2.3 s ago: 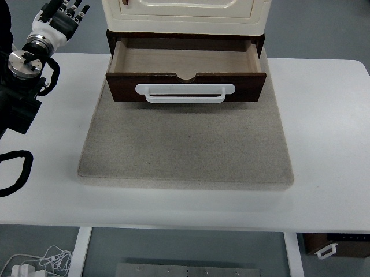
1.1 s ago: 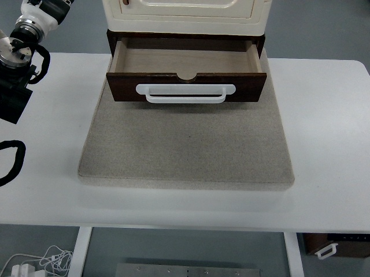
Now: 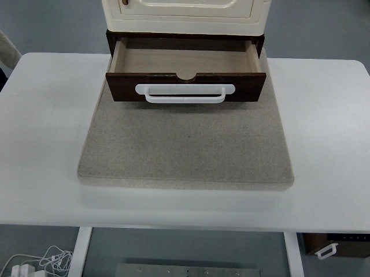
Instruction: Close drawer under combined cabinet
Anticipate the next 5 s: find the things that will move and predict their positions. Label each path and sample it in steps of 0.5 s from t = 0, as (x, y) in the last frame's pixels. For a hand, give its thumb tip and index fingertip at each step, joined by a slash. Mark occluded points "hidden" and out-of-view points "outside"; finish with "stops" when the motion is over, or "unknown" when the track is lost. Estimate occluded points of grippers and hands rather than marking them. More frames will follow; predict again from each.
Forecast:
black and white robot hand: outside outside outside (267, 129)/(316, 68) (227, 152)/(266, 106) (193, 168)/(225, 134) (190, 159)/(218, 125) (188, 151)/(214, 117) (187, 140)/(209, 108) (185, 130)/(204, 99) (183, 119)/(199, 86)

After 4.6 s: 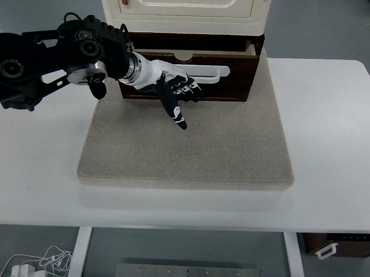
black and white robot hand: (185, 128)/(203, 97) (183, 116)/(198, 83) (180, 108)/(192, 72) (182, 106)/(195, 69) (184, 104)/(198, 66) (220, 60)/(237, 26) outside outside outside outside outside

